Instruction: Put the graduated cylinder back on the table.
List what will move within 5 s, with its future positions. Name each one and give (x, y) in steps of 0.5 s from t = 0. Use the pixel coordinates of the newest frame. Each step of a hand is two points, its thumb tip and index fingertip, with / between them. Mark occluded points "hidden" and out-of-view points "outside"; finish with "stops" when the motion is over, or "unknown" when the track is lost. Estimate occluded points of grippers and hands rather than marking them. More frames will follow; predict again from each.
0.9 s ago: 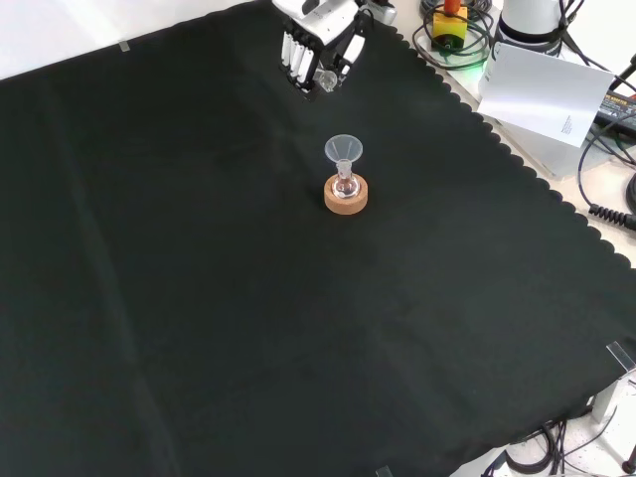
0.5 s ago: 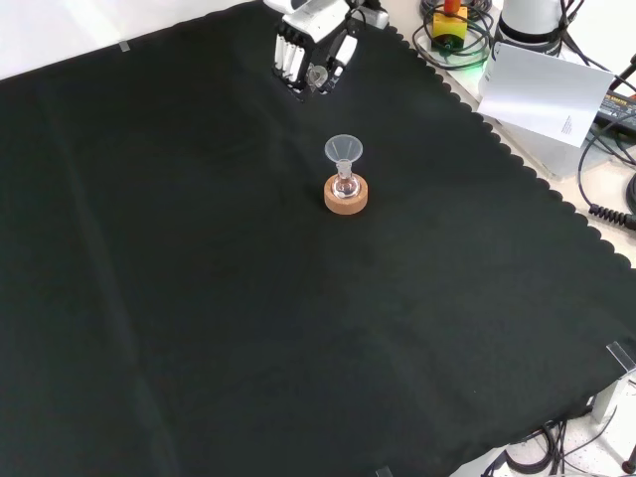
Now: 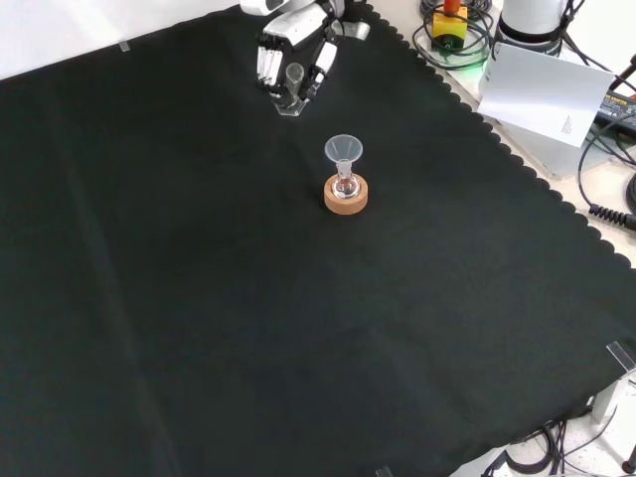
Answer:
clear graduated cylinder: (292, 88) (271, 108) (249, 128) (235, 143) (230, 150) (225, 158) stops
white five-fingered robot hand: (306, 97)/(282, 99) (284, 118)/(261, 122) (263, 139)/(240, 144) (247, 154)/(226, 160) (242, 160)/(221, 168) (237, 167)/(217, 176) (237, 164)/(211, 175) (239, 158)/(205, 170) (240, 148)/(192, 158) (244, 120)/(180, 123) (249, 95)/(184, 93)

